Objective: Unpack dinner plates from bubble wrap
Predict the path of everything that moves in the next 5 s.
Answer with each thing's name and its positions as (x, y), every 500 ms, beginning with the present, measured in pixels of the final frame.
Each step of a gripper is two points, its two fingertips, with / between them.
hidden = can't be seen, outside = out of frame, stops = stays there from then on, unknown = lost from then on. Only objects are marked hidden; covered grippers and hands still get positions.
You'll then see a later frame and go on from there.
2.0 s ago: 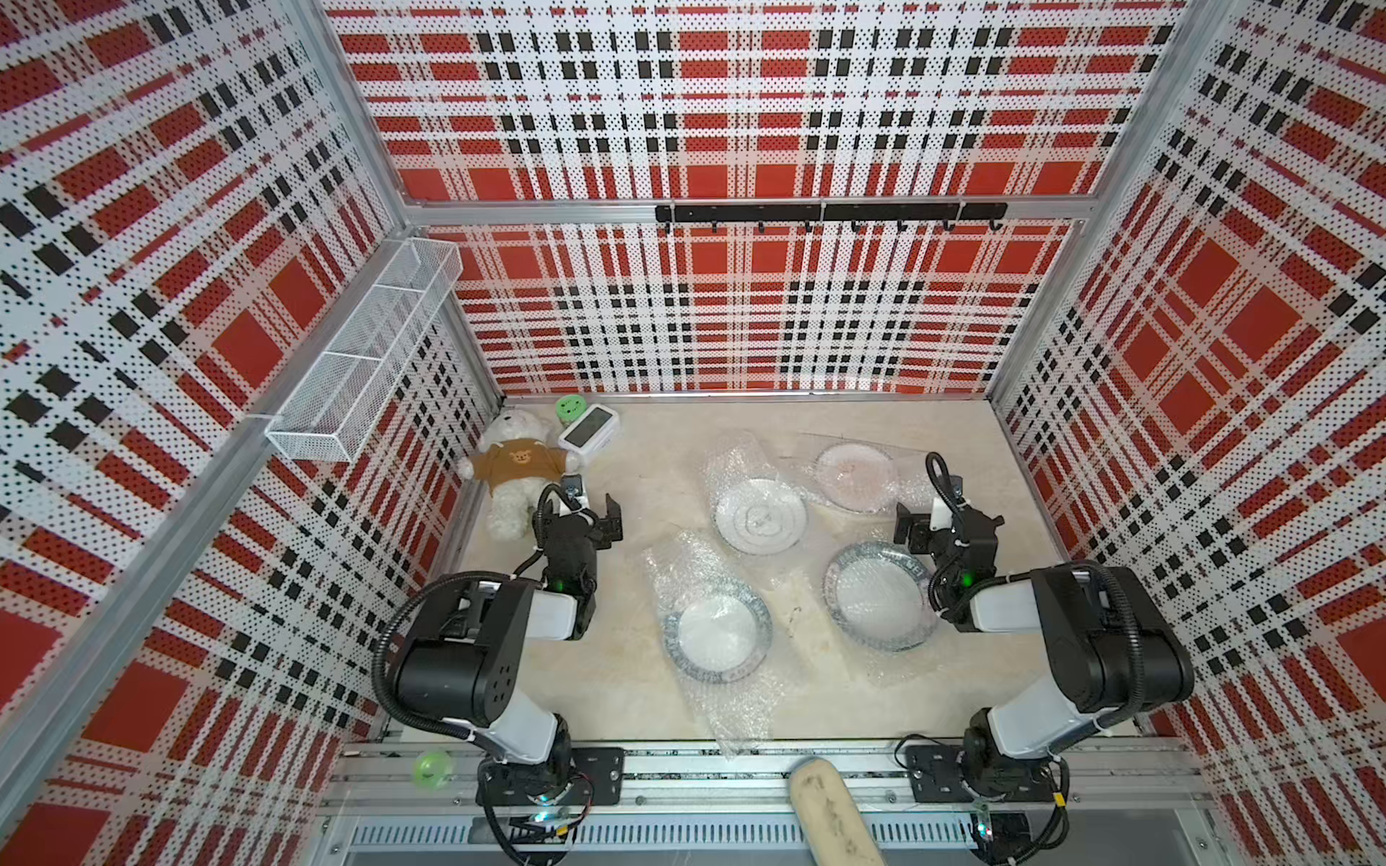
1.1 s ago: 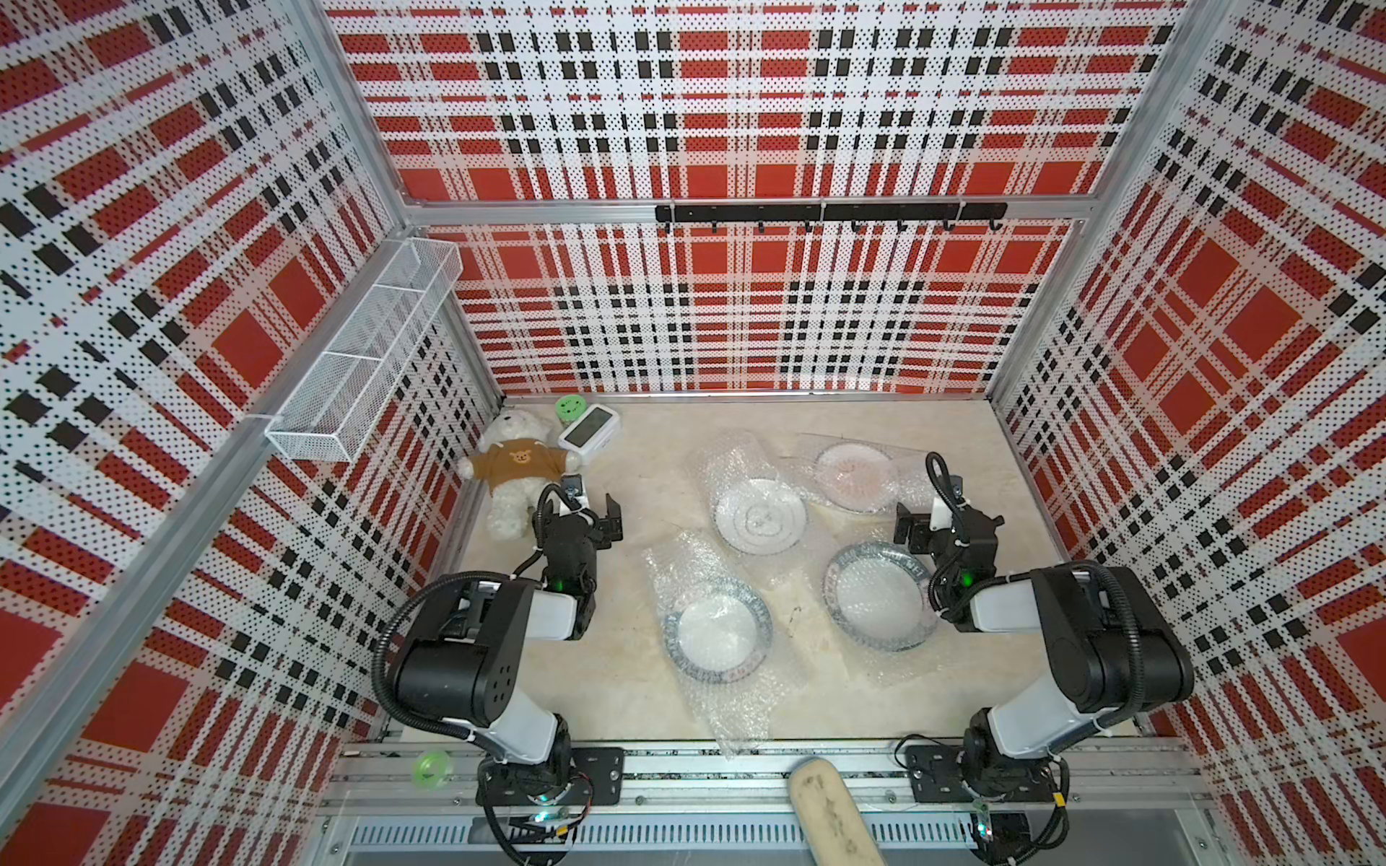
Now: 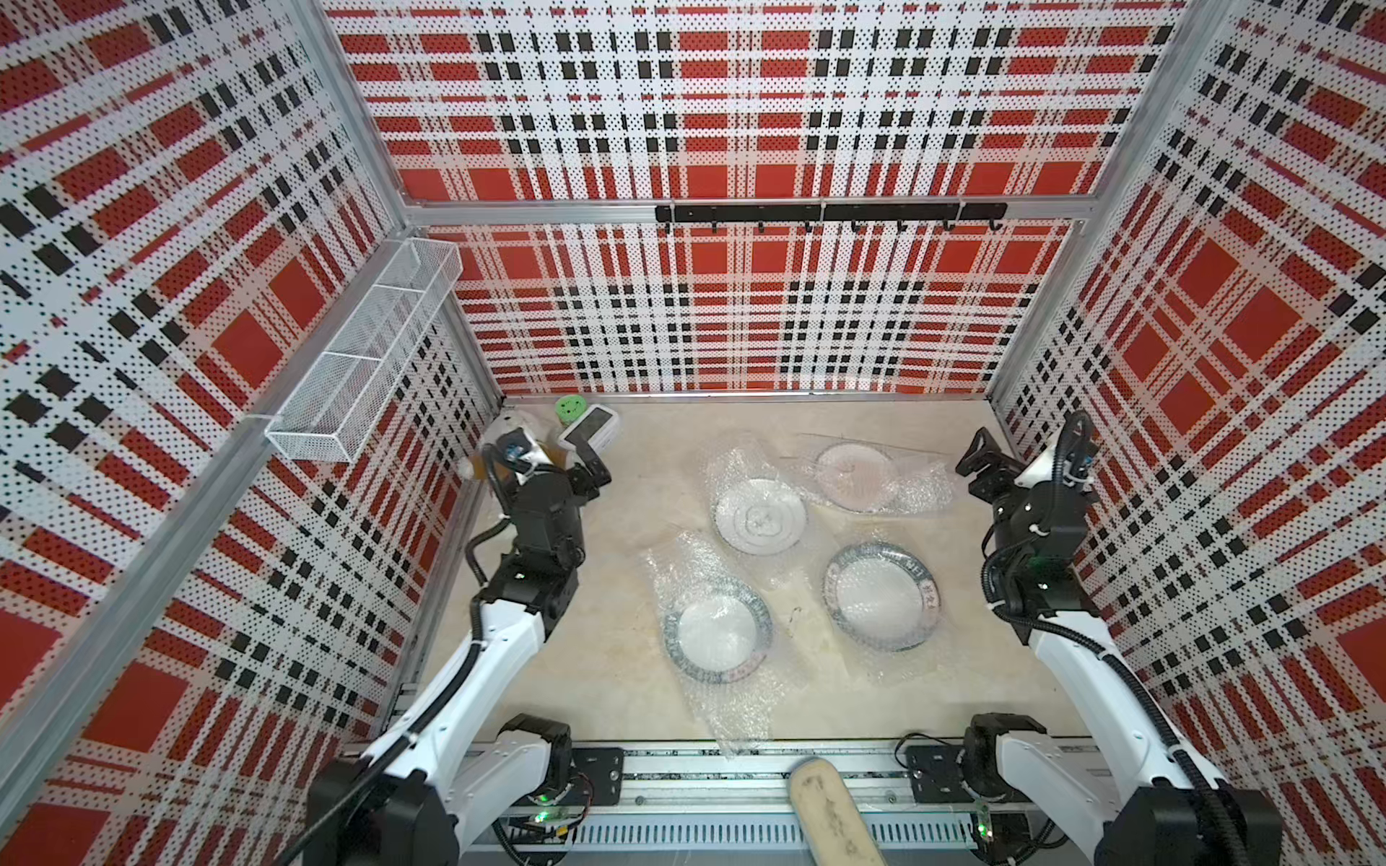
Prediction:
white plate with green rim: (717, 630) (717, 630) (717, 630) (726, 630) (753, 609) (764, 598) stops
clear bubble wrap sheet: (717, 634) (717, 634) (717, 634) (726, 634) (754, 612) (766, 600) stops
robot's left gripper: (525, 465)/(582, 439) (580, 543)/(625, 512) (638, 640)/(678, 616) (668, 630)/(684, 619) (699, 608)/(712, 600) (709, 566)/(724, 556) (687, 559)/(718, 545) (733, 599)/(745, 593) (741, 601)/(749, 597) stops
robot's right gripper: (980, 431)/(1033, 458) (841, 468)/(884, 479) (762, 588)/(802, 584) (746, 606)/(783, 608) (755, 588)/(790, 597) (768, 565)/(801, 579) (778, 535)/(820, 544) (768, 585)/(806, 585) (765, 599)/(793, 597) stops

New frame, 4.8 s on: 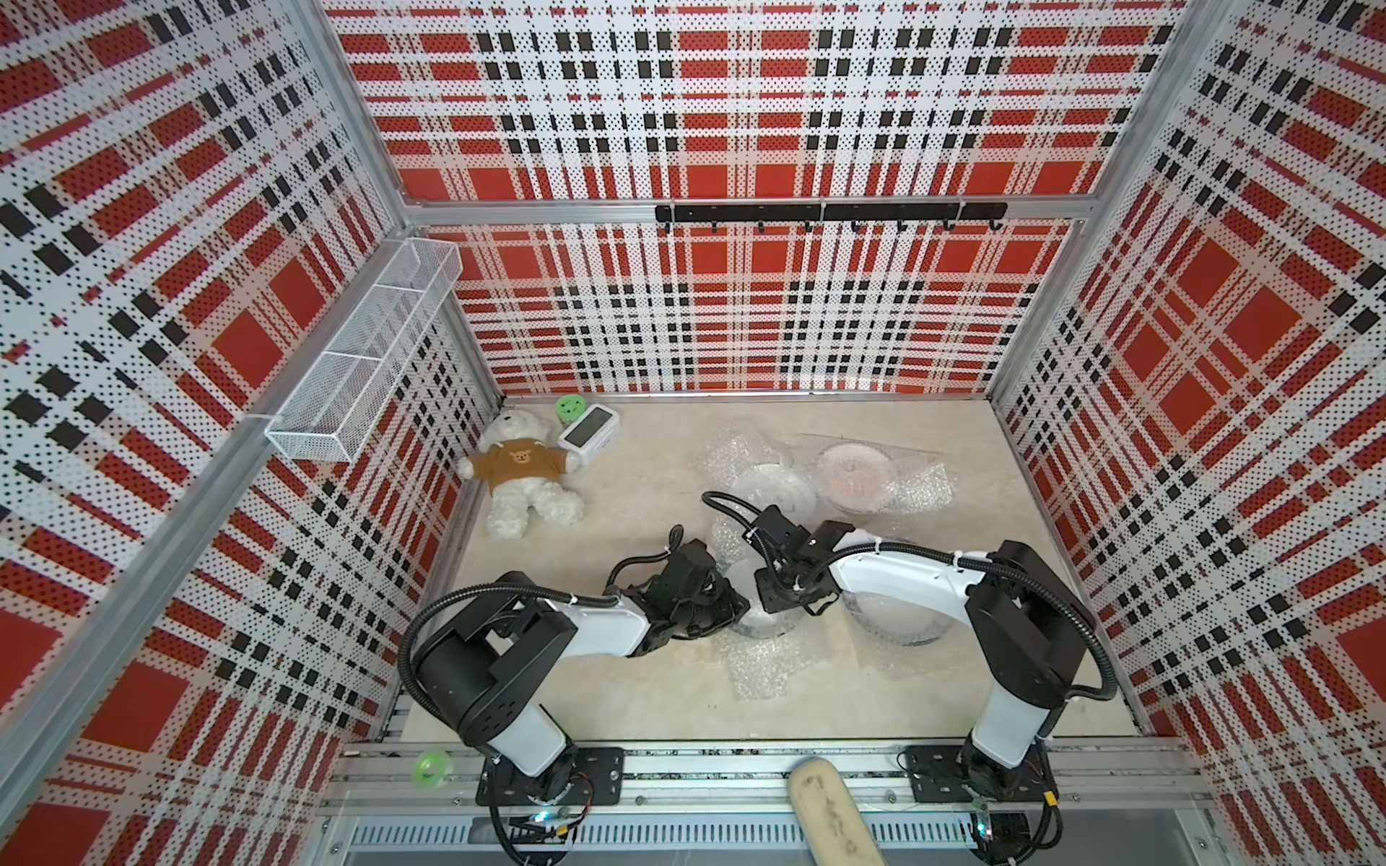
robot's right gripper: (766, 599)/(786, 594) (778, 593)/(779, 593) (775, 585)/(776, 585) (783, 569)/(784, 569) (791, 568)/(792, 568) (795, 565)/(796, 565) (801, 567)/(802, 567) (785, 563)/(792, 562) (754, 563)/(782, 557) stops

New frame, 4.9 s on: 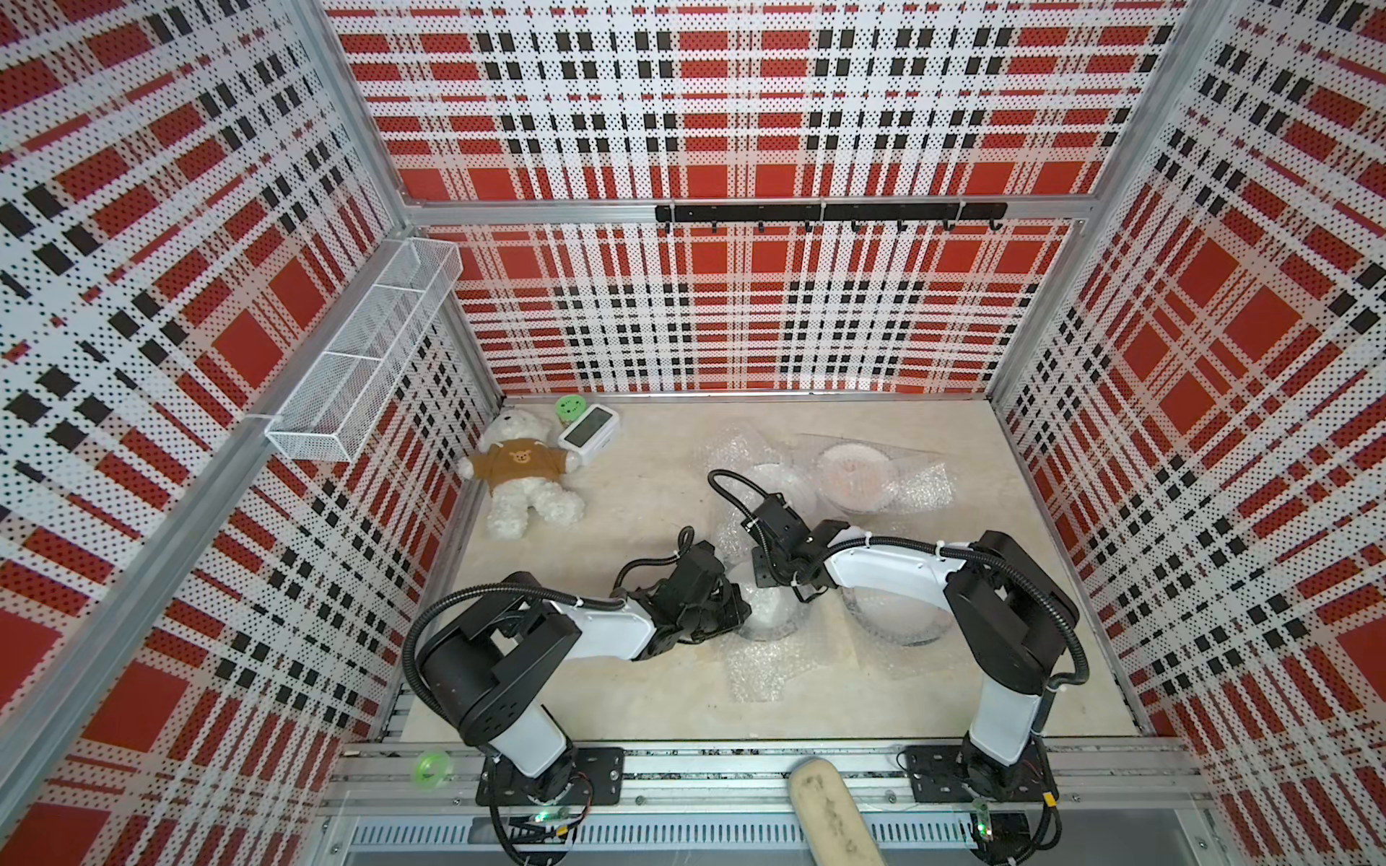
robot's left gripper: (746, 611)/(749, 610) (747, 610)/(750, 609) (747, 610)/(750, 609) (747, 610)/(750, 609) (747, 610)/(749, 609) (746, 611)/(748, 611) (746, 611)/(748, 610) (746, 611)/(748, 610) (747, 609)/(749, 608) (746, 609)/(752, 607) (720, 585)/(745, 574)
robot's right gripper: (761, 566)/(784, 563) (758, 574)/(781, 567) (769, 600)/(788, 592) (779, 592)/(784, 590) (778, 581)/(779, 581) (788, 576)/(789, 576) (793, 569)/(794, 569) (807, 556)/(808, 556) (822, 565)/(828, 566) (837, 553)/(862, 562) (820, 528)/(855, 536)

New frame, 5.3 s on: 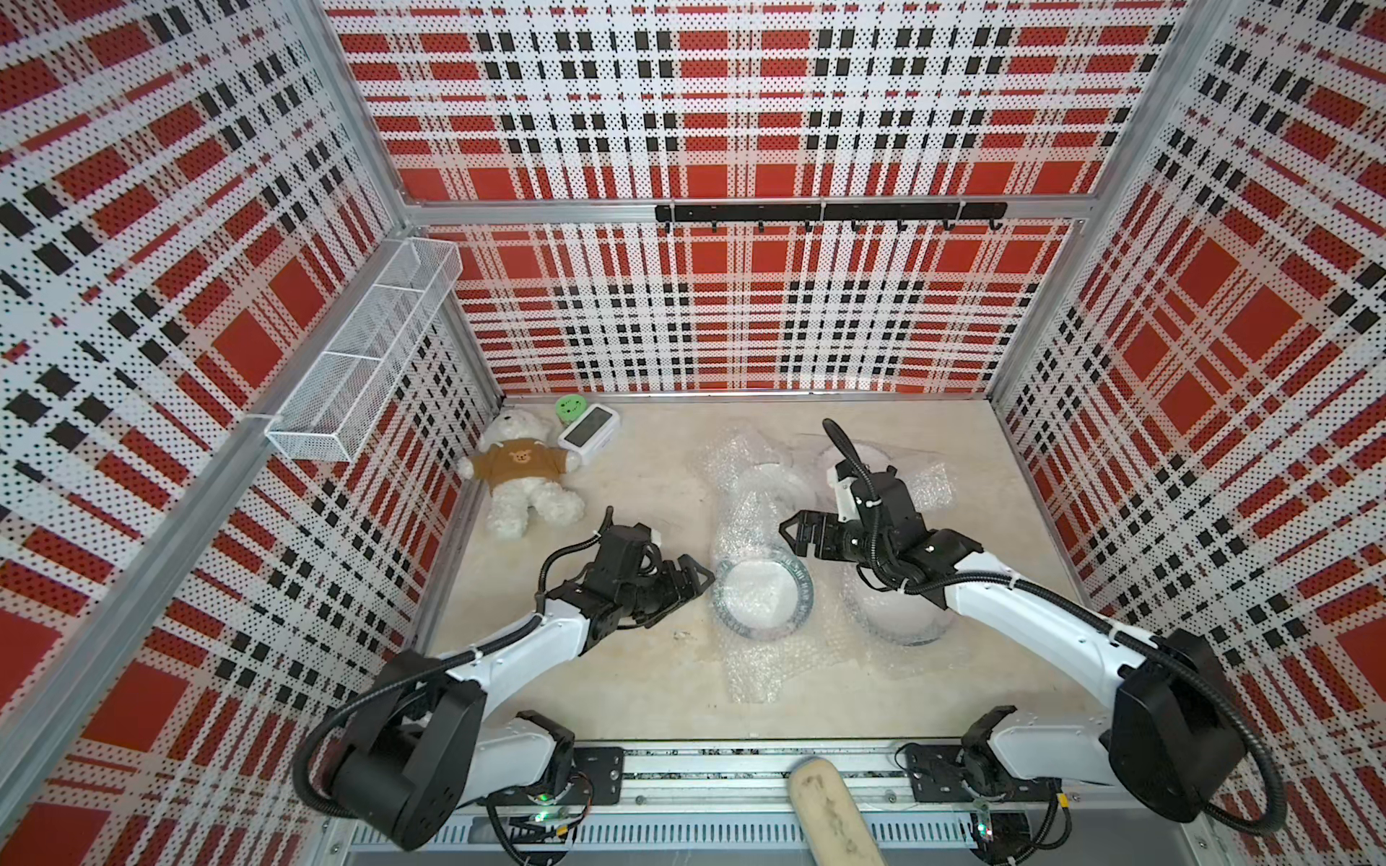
white plate with green rim: (762, 593) (762, 593) (766, 591) (756, 564) (748, 536) (761, 533) (771, 530) (773, 530) (778, 522) (778, 494) (779, 492)
clear bubble wrap sheet: (767, 587) (767, 587) (768, 585) (757, 563) (747, 541) (758, 539) (767, 537) (768, 537) (772, 530) (771, 506) (773, 505)
robot's left gripper: (681, 599)/(715, 577) (712, 601)/(734, 588) (720, 598)/(727, 594) (711, 587)/(713, 585) (702, 544)/(704, 542) (724, 537)/(725, 535) (727, 541)/(728, 540) (729, 541)/(730, 539) (713, 541)/(725, 525) (685, 583)/(720, 574) (689, 603)/(740, 620)
robot's right gripper: (780, 528)/(823, 532) (768, 565)/(809, 569) (798, 548)/(848, 552) (796, 524)/(846, 525) (787, 505)/(827, 506) (798, 508)/(813, 510) (808, 513)/(815, 515) (813, 515)/(815, 515) (820, 513)/(822, 513) (818, 474)/(819, 474) (821, 479)/(823, 480)

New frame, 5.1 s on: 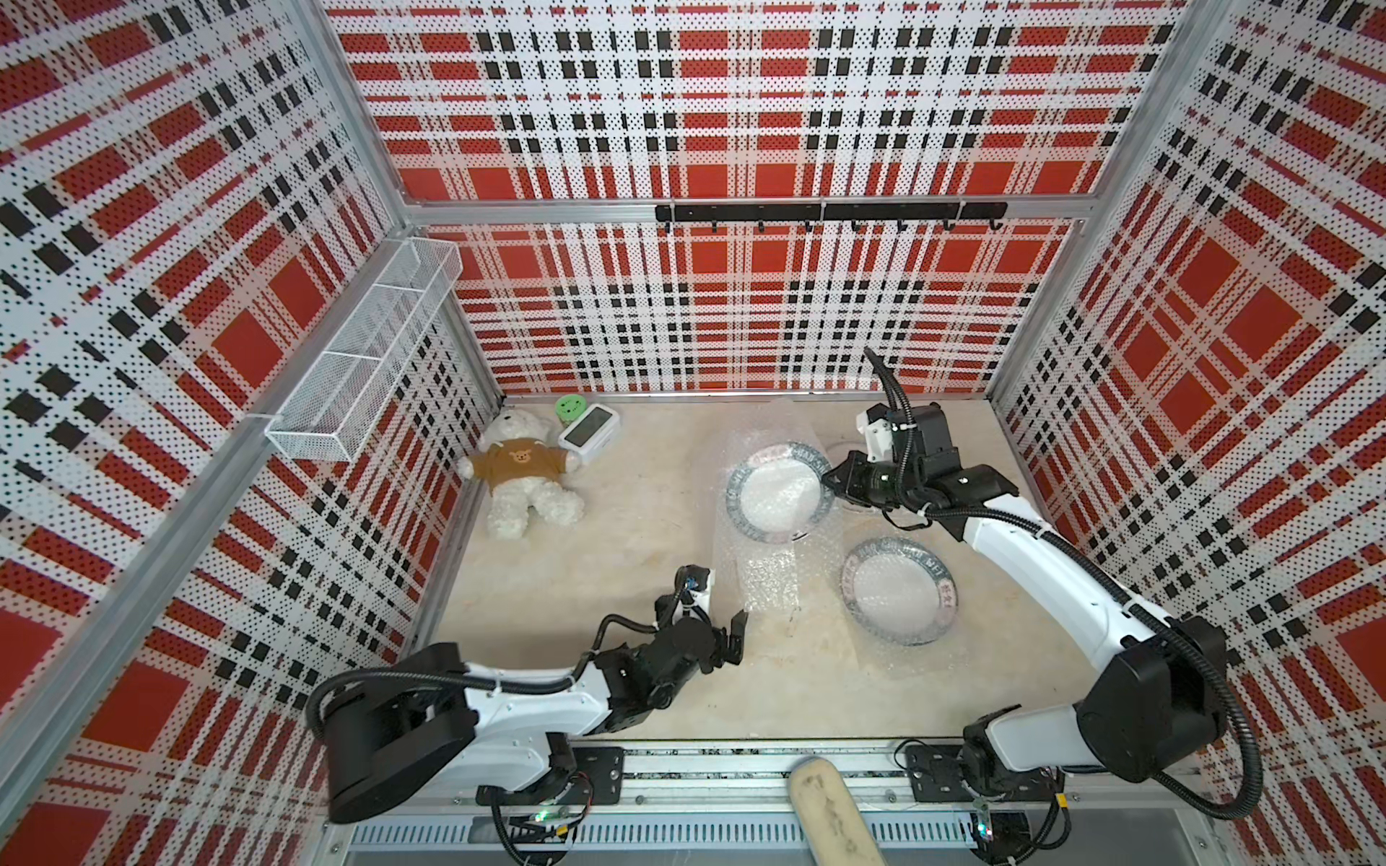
white plate with green rim: (780, 494) (782, 515) (780, 535) (762, 550) (744, 564) (728, 576) stops
clear bubble wrap sheet: (773, 507) (763, 523) (754, 540) (745, 554) (737, 569) (727, 580) (718, 581) (725, 585) (731, 585) stops
robot's left gripper: (692, 595)/(745, 611) (649, 554)/(705, 545) (586, 520)/(616, 507) (629, 505)/(631, 504) (648, 524)/(649, 524) (663, 525)/(664, 525) (685, 533)/(687, 533) (691, 536)/(693, 536) (765, 565)/(766, 566) (781, 567)/(782, 567) (782, 568)/(783, 569)
robot's right gripper: (822, 479)/(824, 480) (832, 485)/(833, 485) (820, 516)/(821, 517) (791, 541)/(793, 542) (774, 553)/(775, 553) (764, 562)/(765, 563) (755, 564)/(764, 568) (765, 546)/(792, 558) (771, 492)/(808, 499) (743, 542)/(767, 548) (755, 551)/(756, 551)

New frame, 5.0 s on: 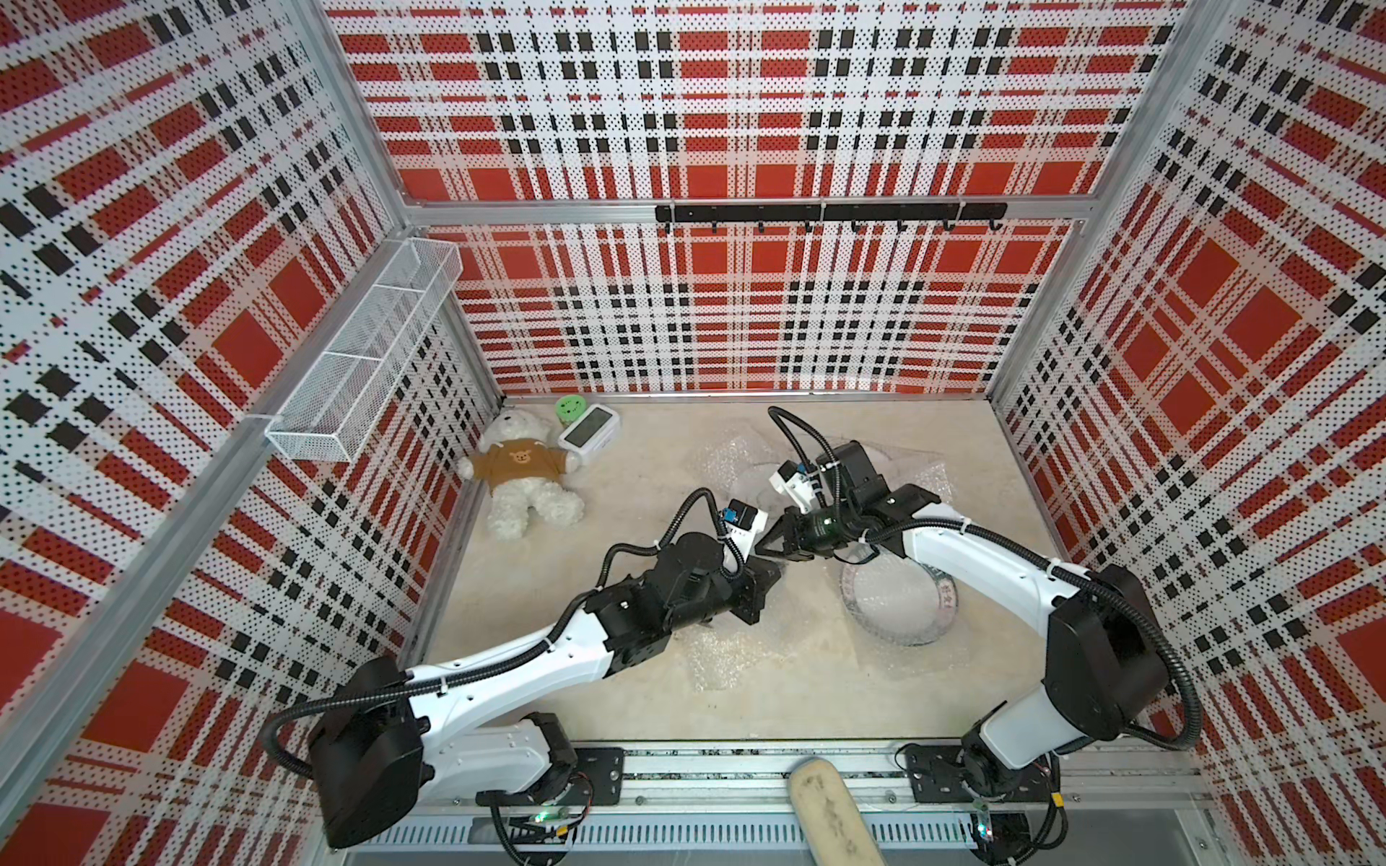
clear bubble wrap sheet: (736, 585) (745, 580) (802, 542) (840, 530) (857, 535) (875, 541) (870, 547) (866, 552) stops
robot's left gripper: (782, 568)/(783, 569) (767, 566)/(786, 576) (732, 539)/(776, 563) (707, 550)/(753, 565) (712, 568)/(761, 585) (716, 578)/(765, 597) (718, 595)/(766, 618) (702, 625)/(747, 644) (704, 643)/(743, 659) (701, 646)/(733, 657) (714, 648)/(717, 649)
robot's right gripper: (755, 551)/(756, 551) (769, 541)/(770, 541) (840, 491)/(840, 491) (902, 511)/(903, 511) (943, 510)/(944, 511) (954, 523)/(955, 524) (945, 516)/(968, 542) (860, 488)/(901, 505) (816, 529)/(854, 545) (810, 530)/(846, 546) (808, 534)/(842, 551)

